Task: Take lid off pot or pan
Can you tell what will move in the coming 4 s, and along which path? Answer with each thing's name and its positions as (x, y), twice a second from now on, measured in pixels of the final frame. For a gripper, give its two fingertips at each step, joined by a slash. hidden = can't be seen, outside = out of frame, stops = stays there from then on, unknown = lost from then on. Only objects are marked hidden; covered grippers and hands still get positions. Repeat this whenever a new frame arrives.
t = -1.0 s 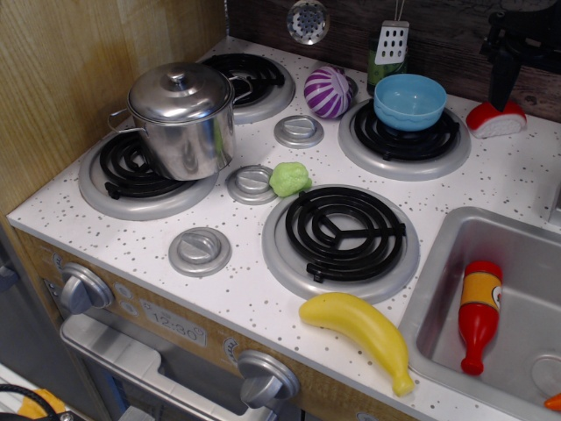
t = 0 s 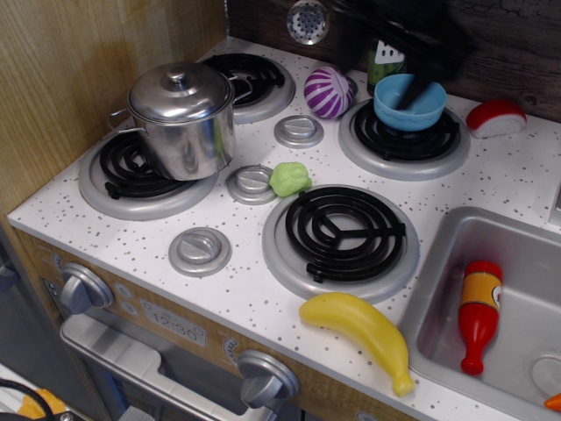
steel pot lid: (180, 91) (180, 91) (180, 91) (177, 90) (171, 90) (221, 63) (318, 140) (320, 194) (314, 192)
black robot gripper: (343, 71)/(403, 108) (212, 40)/(256, 73) (150, 46)/(186, 75) (157, 71)/(188, 102) (163, 82)/(178, 96) (212, 50)/(231, 59) (306, 128)/(330, 138) (307, 183)/(329, 191) (291, 195)/(345, 211)

